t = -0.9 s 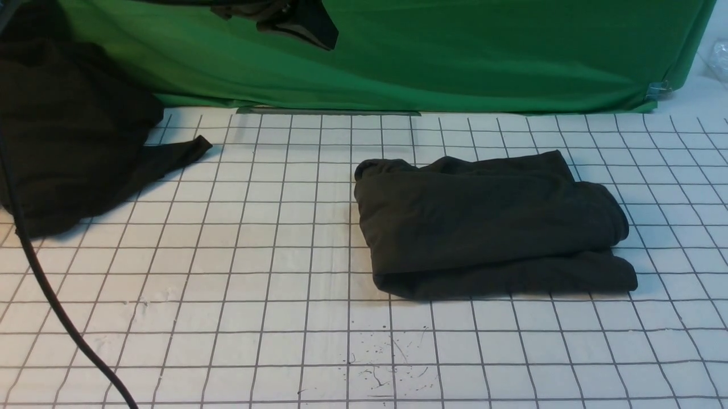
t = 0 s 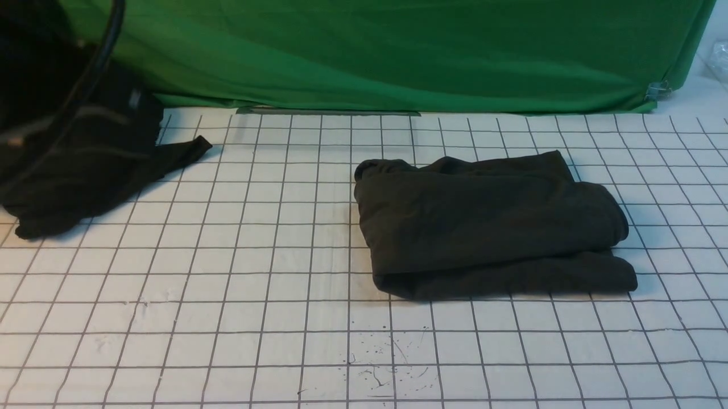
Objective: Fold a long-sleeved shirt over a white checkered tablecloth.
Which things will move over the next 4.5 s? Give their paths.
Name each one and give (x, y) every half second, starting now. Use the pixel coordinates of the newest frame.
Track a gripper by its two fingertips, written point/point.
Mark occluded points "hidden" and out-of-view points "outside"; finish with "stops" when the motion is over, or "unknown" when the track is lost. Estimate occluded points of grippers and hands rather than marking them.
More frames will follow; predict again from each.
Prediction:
robot's left gripper: (142, 135)/(144, 136) (91, 214)/(93, 214) (32, 301)/(34, 302) (2, 343)/(4, 344) (36, 285)/(37, 285) outside/(1, 298) outside (11, 374)/(12, 374) stops

